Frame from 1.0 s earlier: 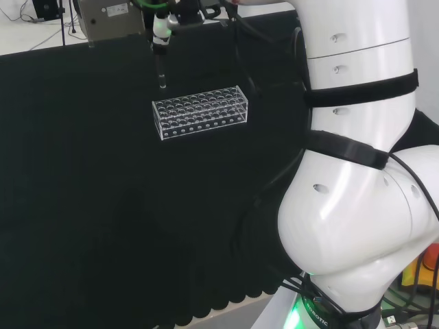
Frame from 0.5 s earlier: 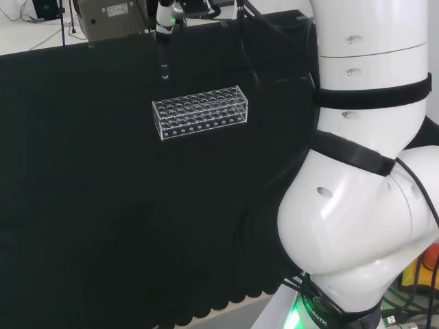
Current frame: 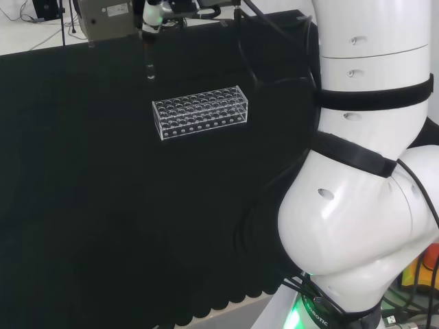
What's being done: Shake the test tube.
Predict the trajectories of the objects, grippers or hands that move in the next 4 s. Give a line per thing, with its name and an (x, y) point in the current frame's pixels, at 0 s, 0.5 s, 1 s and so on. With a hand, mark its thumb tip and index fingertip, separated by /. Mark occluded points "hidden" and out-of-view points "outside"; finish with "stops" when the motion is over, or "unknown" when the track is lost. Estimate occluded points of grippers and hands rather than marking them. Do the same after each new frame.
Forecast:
clear glass test tube: (150, 56) (124, 58) (139, 57) (181, 51) (206, 47) (169, 52) (145, 53) (167, 52) (189, 51)
white and black robot hand: (149, 40)/(139, 28) (124, 43)/(114, 29) (137, 41)/(127, 28) (178, 36)/(170, 23) (204, 33)/(196, 21) (167, 37)/(157, 24) (144, 38)/(134, 25) (164, 38)/(155, 25) (185, 36)/(176, 24)

